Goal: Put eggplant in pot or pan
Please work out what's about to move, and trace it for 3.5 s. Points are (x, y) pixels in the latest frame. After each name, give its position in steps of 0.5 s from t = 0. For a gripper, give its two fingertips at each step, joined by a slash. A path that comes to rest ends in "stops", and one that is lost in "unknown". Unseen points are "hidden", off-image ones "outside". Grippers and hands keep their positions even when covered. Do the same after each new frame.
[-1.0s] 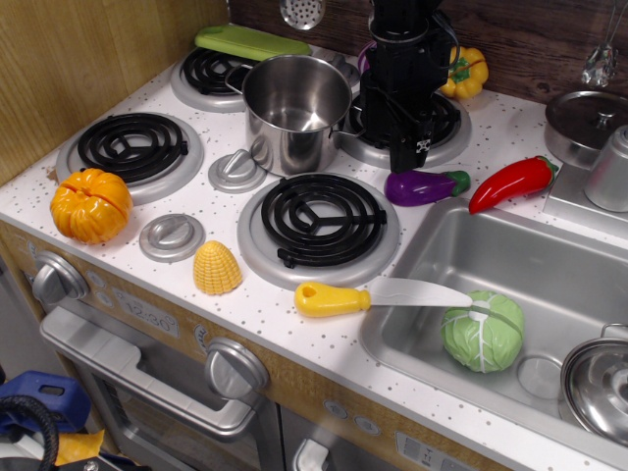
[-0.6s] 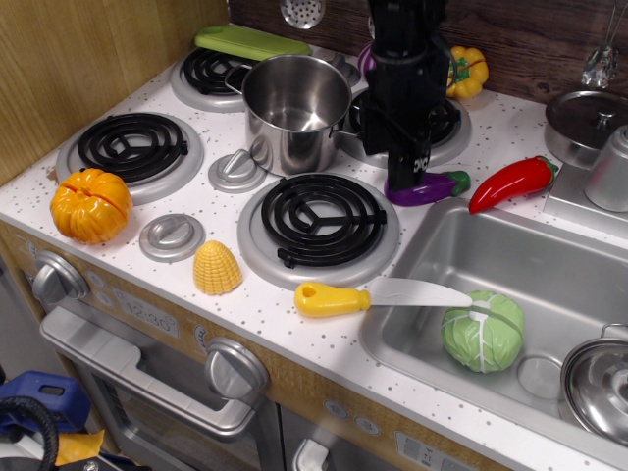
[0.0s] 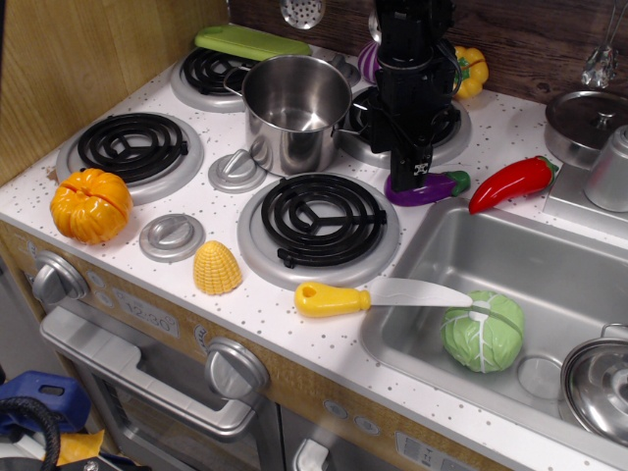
purple toy eggplant: (425, 187) (425, 187) (425, 187) (427, 190) (429, 192) (396, 153) (317, 149) (290, 102)
black robot gripper: (406, 189)/(379, 151) (419, 199)/(393, 163) (432, 209)/(408, 175) (438, 209)/(416, 179) (444, 208)/(423, 183) (414, 173)/(394, 144) (334, 171)/(316, 140) (302, 125)/(289, 94)

